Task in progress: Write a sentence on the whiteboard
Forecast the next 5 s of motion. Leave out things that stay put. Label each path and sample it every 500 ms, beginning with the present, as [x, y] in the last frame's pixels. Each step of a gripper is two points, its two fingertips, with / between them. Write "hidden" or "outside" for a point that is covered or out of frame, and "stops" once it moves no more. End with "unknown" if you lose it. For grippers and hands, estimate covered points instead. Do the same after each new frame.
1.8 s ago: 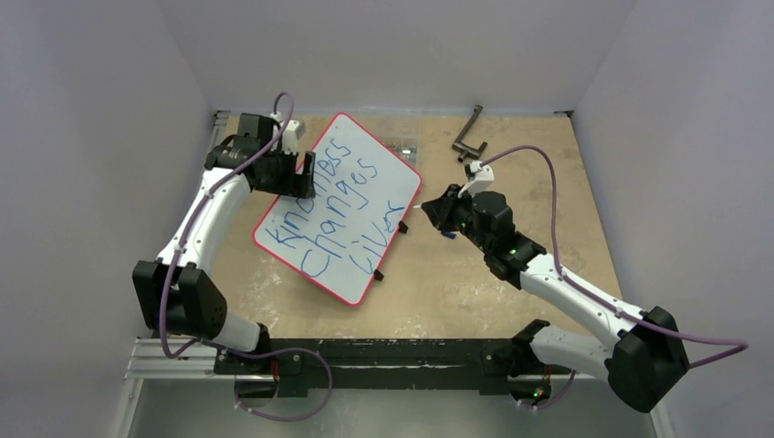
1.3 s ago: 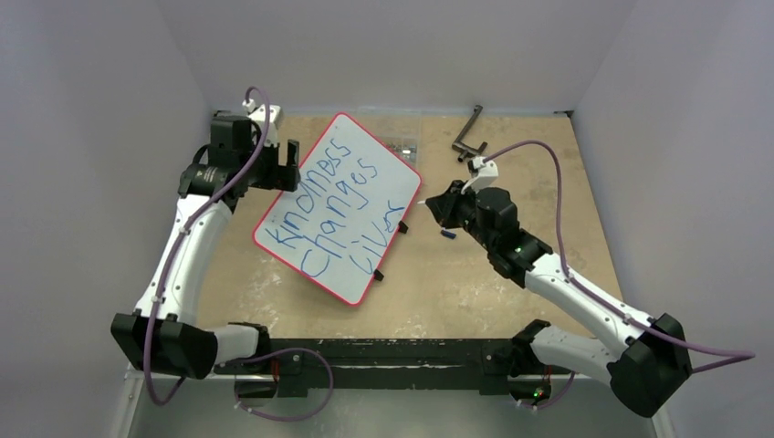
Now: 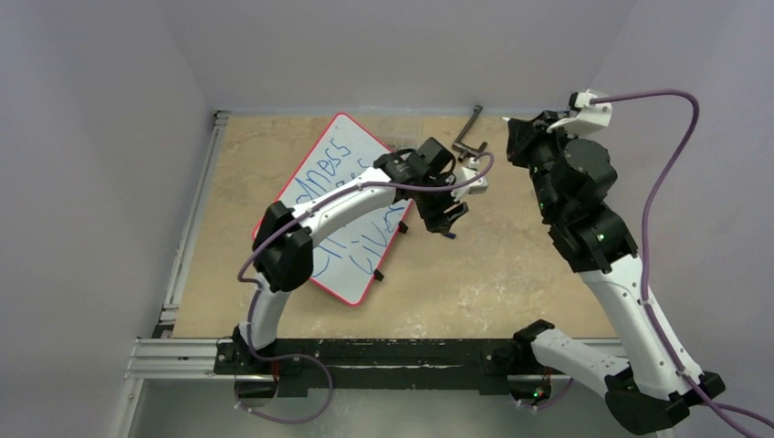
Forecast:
white marker pen: [527, 128] [537, 131] [532, 133] [529, 137] [535, 142] [519, 151] [439, 170] [406, 181] [385, 190] stops
blue marker cap: [447, 233] [447, 233] [447, 235] [447, 238] [446, 234] [420, 155] [367, 150] [358, 165] [357, 177] stops
robot's left gripper: [442, 213]/[448, 231] [450, 220]/[456, 234] [448, 229]/[455, 242] [451, 235]/[452, 237] [456, 235]/[457, 236] [421, 144]/[422, 144] [359, 144]/[360, 143] [353, 173]/[353, 171] stops
robot's right gripper: [516, 119]/[520, 120] [524, 120]/[528, 120] [517, 126]/[521, 126] [516, 129]/[520, 129] [528, 131]/[532, 132] [511, 141]/[514, 141] [431, 159]/[433, 158] [385, 177]/[387, 175] [374, 185]/[376, 182] stops

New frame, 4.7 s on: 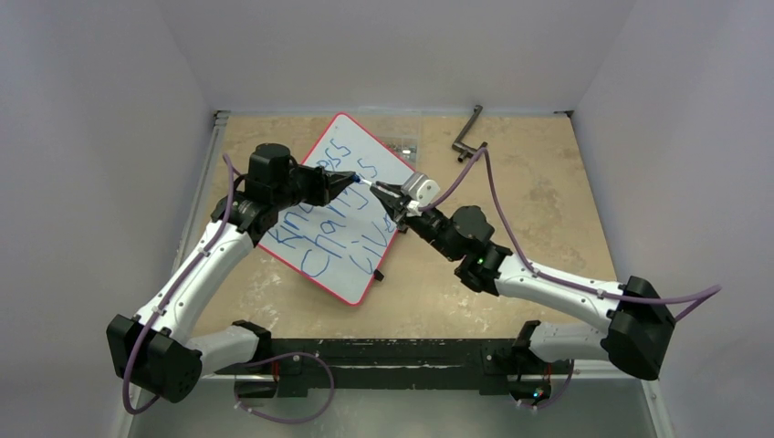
white marker pen: [382, 191] [381, 192] [381, 192] [381, 192] [379, 190] [378, 190] [374, 191] [370, 192] [366, 181] [363, 168] [358, 149]
blue marker cap: [356, 178] [356, 178] [356, 178] [356, 179] [356, 179] [355, 178] [353, 178] [351, 179] [346, 167] [341, 153] [338, 132]
robot's left gripper: [352, 176]/[352, 174] [351, 176]/[351, 174] [352, 176]/[352, 175] [352, 177]/[352, 176] [352, 178]/[352, 176] [350, 177]/[350, 175] [349, 177]/[349, 175] [348, 178]/[348, 176] [342, 172]/[342, 170] [339, 152]/[339, 151] [336, 130]/[336, 129]
robot's right gripper: [373, 185]/[375, 183] [369, 188]/[371, 185] [370, 188]/[372, 185] [370, 187]/[373, 185] [367, 184]/[370, 181] [367, 185]/[370, 182] [364, 185]/[366, 183] [357, 182]/[359, 180] [350, 178]/[353, 175] [347, 161]/[349, 159] [344, 140]/[346, 139]

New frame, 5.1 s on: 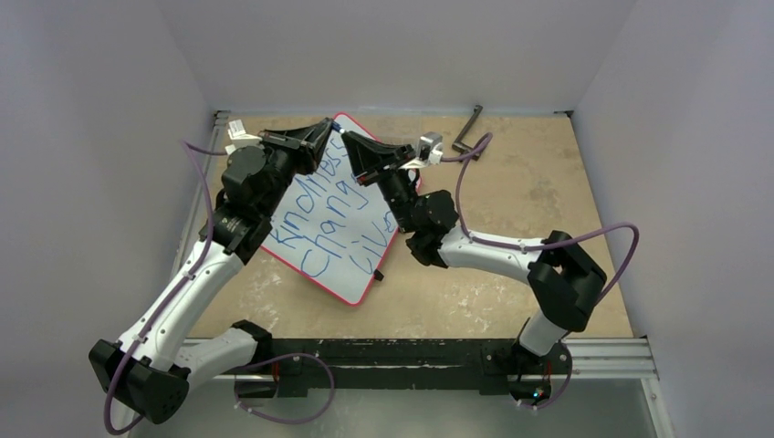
white marker pen: [357, 144] [363, 132] [363, 133] [357, 145] [357, 144] [400, 155] [452, 201] hidden hidden hidden [441, 264]
blue marker cap: [336, 126] [339, 116] [339, 119] [330, 134] [331, 134] [380, 144] [438, 194] hidden hidden hidden hidden
robot's left gripper: [335, 126]/[335, 125] [337, 116]/[337, 115] [338, 119]/[338, 116] [339, 139]/[338, 117] [341, 161]/[344, 138] [344, 178]/[353, 155] [307, 188]/[333, 171] [258, 195]/[297, 181] [251, 198]/[291, 186] [245, 201]/[287, 190] [240, 200]/[283, 189]
robot's right gripper: [342, 136]/[344, 135] [346, 127]/[347, 126] [347, 129]/[348, 127] [337, 144]/[338, 142] [341, 142]/[343, 141] [382, 140]/[384, 140] [449, 193]/[452, 194] [447, 230]/[450, 230] [434, 232]/[437, 232] [428, 245]/[455, 245] [427, 238]/[464, 240]

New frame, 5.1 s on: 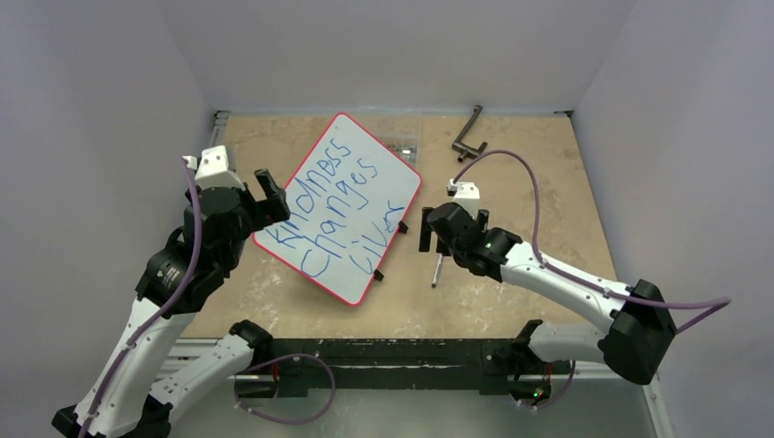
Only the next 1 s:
robot's right gripper: [426, 236]/[464, 237] [429, 213]/[468, 210] [463, 193]/[501, 191]

